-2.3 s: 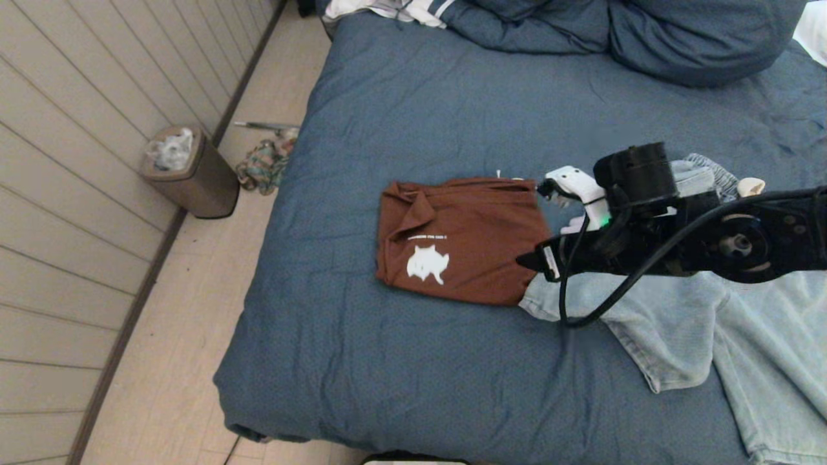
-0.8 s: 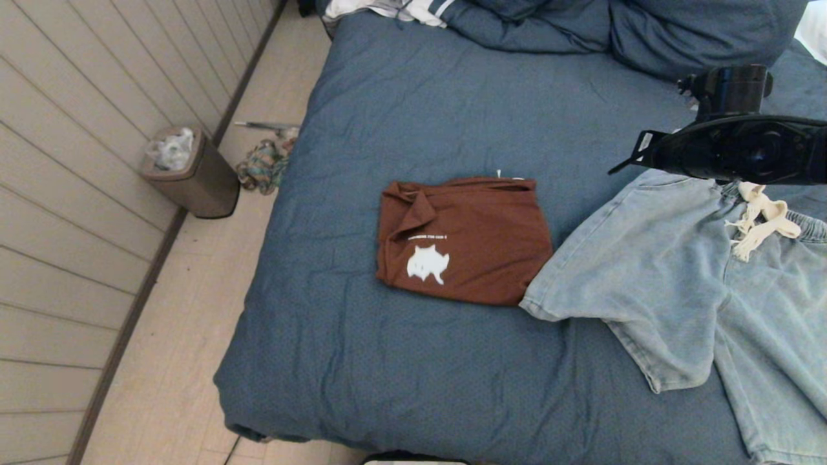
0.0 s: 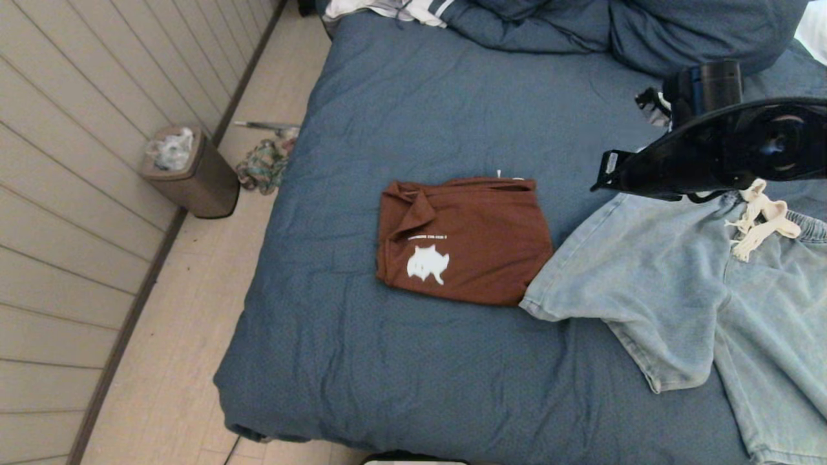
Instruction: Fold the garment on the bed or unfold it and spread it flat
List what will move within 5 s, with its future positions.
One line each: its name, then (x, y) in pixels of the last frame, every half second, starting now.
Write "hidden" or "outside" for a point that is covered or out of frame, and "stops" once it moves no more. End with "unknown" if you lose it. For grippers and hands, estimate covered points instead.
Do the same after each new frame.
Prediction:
robot's right gripper: (620, 183) (728, 254) outside outside outside stops

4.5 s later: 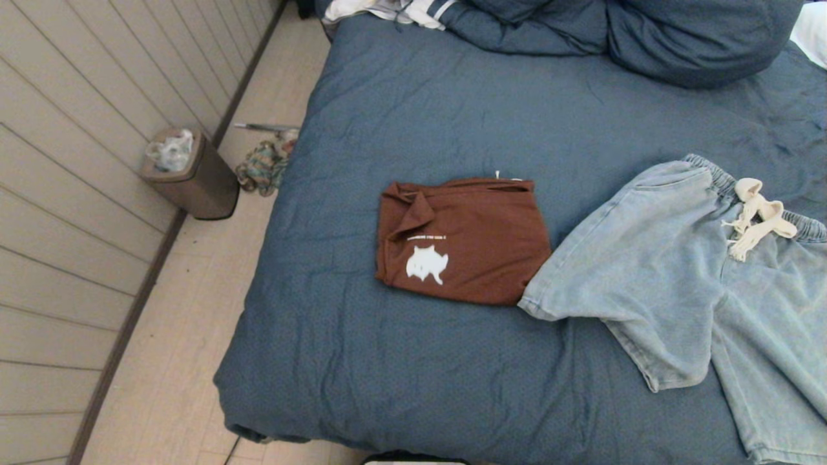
robot's left gripper: outside outside outside outside outside (130, 325) (272, 289) (276, 312) (275, 321) (279, 328) (289, 339)
robot's right gripper: outside outside outside outside outside (646, 236) (507, 222) (448, 223) (436, 214) (430, 218) (438, 221)

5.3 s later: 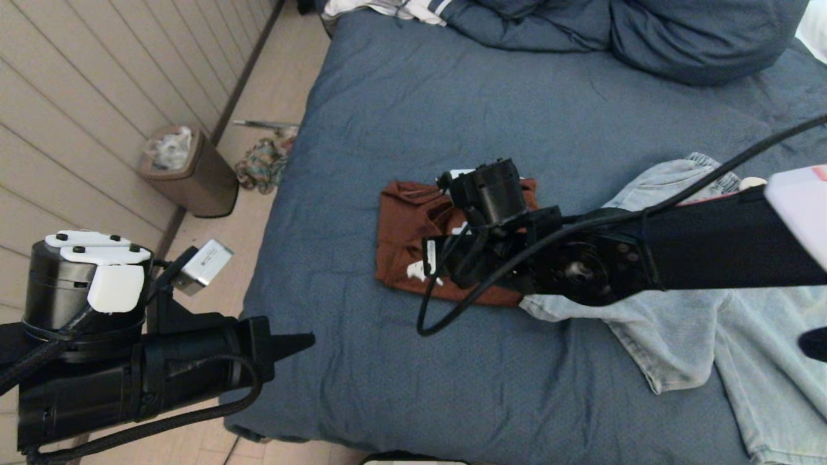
brown shorts: (463, 242) (477, 255) (479, 298) (473, 317) (468, 320) (467, 320) (467, 320) (467, 320) (467, 320) (467, 322) (463, 314)
robot's left gripper: (292, 344) (293, 349) (293, 351) (292, 350) (293, 353) (295, 352) (300, 353) (301, 357) stops
robot's right gripper: (450, 250) (506, 367) outside outside outside (515, 341) (511, 242) (507, 227) (510, 214) (499, 231) (483, 210)

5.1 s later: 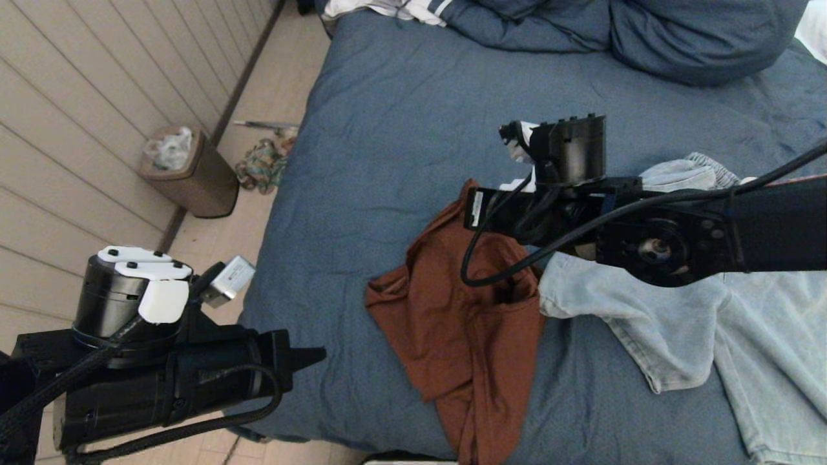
brown shorts: (463, 313) (455, 307) (456, 307) (471, 327) (486, 346) stops
robot's left gripper: (305, 357) (303, 353) (301, 350) (300, 350) (296, 346) (296, 347) (297, 349) (299, 349) (304, 353) (304, 355) (333, 333)
robot's right gripper: (479, 206) (443, 211) (473, 212) (495, 348) (566, 446) outside (579, 360) (516, 258) (508, 236) (498, 251) (507, 219)

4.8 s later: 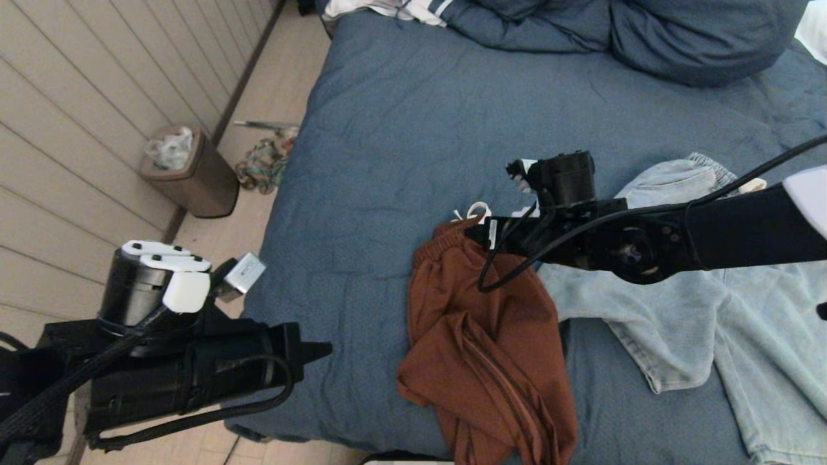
brown shorts: (486, 350) (486, 350) (486, 350) (486, 350) (484, 348) (482, 343) (456, 335) (426, 349) (421, 360) (419, 366) (419, 367)
robot's left gripper: (313, 351) (367, 311) (411, 280) (424, 274) (418, 272) (417, 255) (364, 244) (288, 291) (277, 349) (274, 375) (278, 380)
robot's right gripper: (499, 234) (514, 206) (518, 201) (521, 199) (519, 201) (520, 201) (515, 207) (506, 219) (466, 240) (418, 265) (407, 282)

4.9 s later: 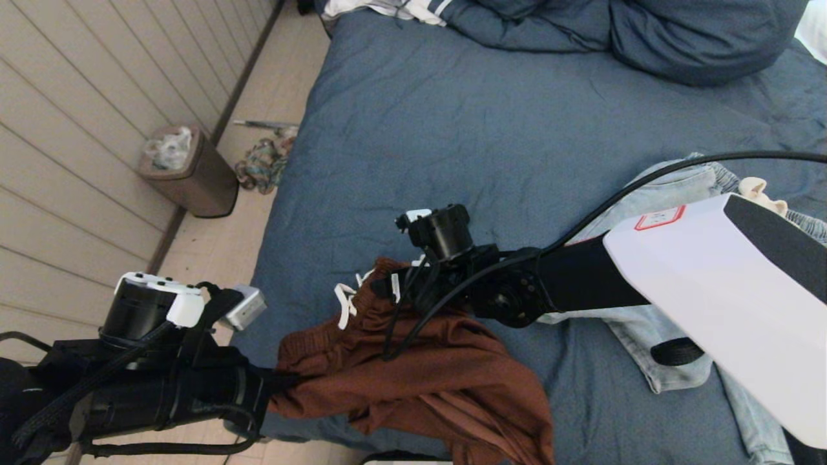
brown shorts: (419, 368) (418, 363) (414, 347) (397, 297) (382, 250) (379, 239) (377, 229) (352, 298) (327, 366) (317, 402) (366, 336)
robot's left gripper: (278, 380) (281, 375) (291, 311) (273, 243) (230, 191) (203, 167) (182, 167) (184, 261) (120, 329) (84, 382) (217, 283)
robot's right gripper: (407, 280) (399, 278) (406, 255) (434, 206) (477, 163) (509, 167) (516, 177) (494, 264) (487, 372) (484, 381) (461, 252)

